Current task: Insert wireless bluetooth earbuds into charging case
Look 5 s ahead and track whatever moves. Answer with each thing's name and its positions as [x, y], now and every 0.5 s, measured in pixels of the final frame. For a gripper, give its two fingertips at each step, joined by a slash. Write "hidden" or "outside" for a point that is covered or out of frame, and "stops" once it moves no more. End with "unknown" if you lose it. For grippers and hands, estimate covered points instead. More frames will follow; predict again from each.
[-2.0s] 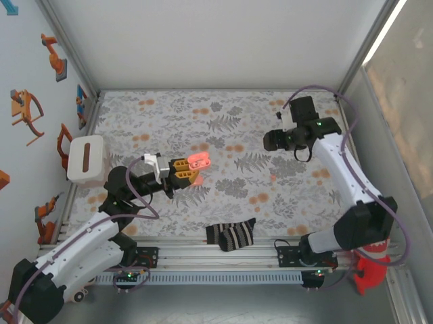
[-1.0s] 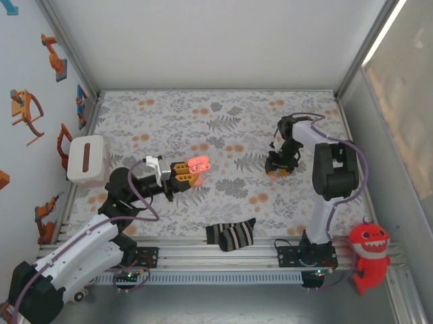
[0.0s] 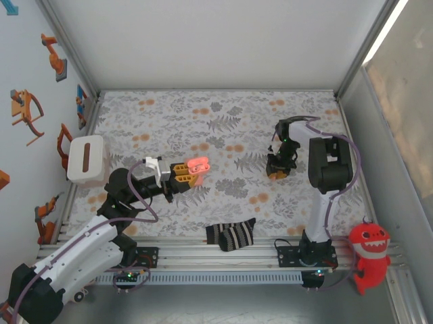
pink charging case: [198, 167] [198, 167] [197, 167] [197, 167] [198, 164] [205, 161] [212, 156] stops
robot's left gripper: [196, 170]/[197, 175] [196, 170]/[197, 175] [195, 171]/[196, 176] [194, 170]/[196, 175] [196, 168]/[198, 172] [203, 165]/[205, 170] [210, 159]/[211, 163] stops
robot's right gripper: [270, 178]/[275, 179] [271, 178]/[275, 178] [270, 178]/[275, 179] [271, 176]/[274, 176] [270, 161]/[273, 160] [259, 144]/[261, 142] [243, 140]/[244, 137] [228, 145]/[229, 142] [223, 148]/[224, 145] [220, 150]/[221, 146] [218, 155]/[220, 146]

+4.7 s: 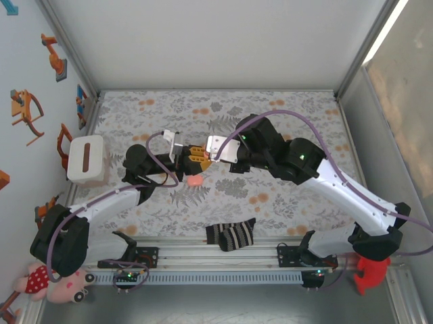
pink charging case: [213, 153] [213, 153] [212, 151] [205, 145] [194, 138] [194, 136] [194, 137] [194, 138] [194, 140] [191, 146] [189, 172]
pink earbud: hidden hidden hidden [210, 145] [198, 138] hidden hidden hidden hidden hidden hidden
robot's left gripper: [212, 156]/[212, 161] [212, 157]/[212, 162] [211, 155]/[211, 159] [203, 149]/[204, 154] [193, 143]/[194, 147] [193, 140]/[193, 145] [193, 141]/[193, 146] [192, 142]/[193, 147] [193, 142]/[193, 147] [188, 147]/[189, 151] [185, 174]/[187, 175]
robot's right gripper: [219, 152]/[220, 147] [218, 155]/[220, 145] [217, 157]/[224, 137] [227, 144]/[245, 123] [201, 136]/[214, 124] [191, 139]/[199, 130] [189, 141]/[196, 133] [192, 142]/[198, 133] [195, 142]/[203, 132] [219, 129]/[236, 117] [233, 133]/[259, 126]

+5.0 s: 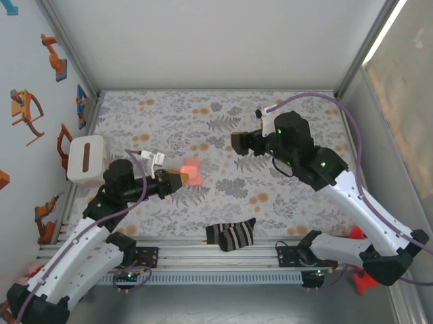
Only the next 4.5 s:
pink charging case: [189, 172] [192, 191] [198, 198] stops
robot's left gripper: [185, 173]/[187, 174] [190, 194]/[192, 193] [201, 198]/[204, 197] [192, 200]/[202, 195] [165, 164]/[180, 158] [124, 142]/[144, 136] [121, 145]/[144, 141] [119, 142]/[143, 138] [124, 156]/[146, 154] [122, 151]/[144, 148]
robot's right gripper: [233, 134]/[258, 126] [236, 135]/[262, 129] [237, 137]/[264, 130] [238, 138]/[264, 131] [256, 135]/[285, 129] [297, 148]/[325, 149] [292, 152]/[316, 154] [295, 150]/[318, 154] stops

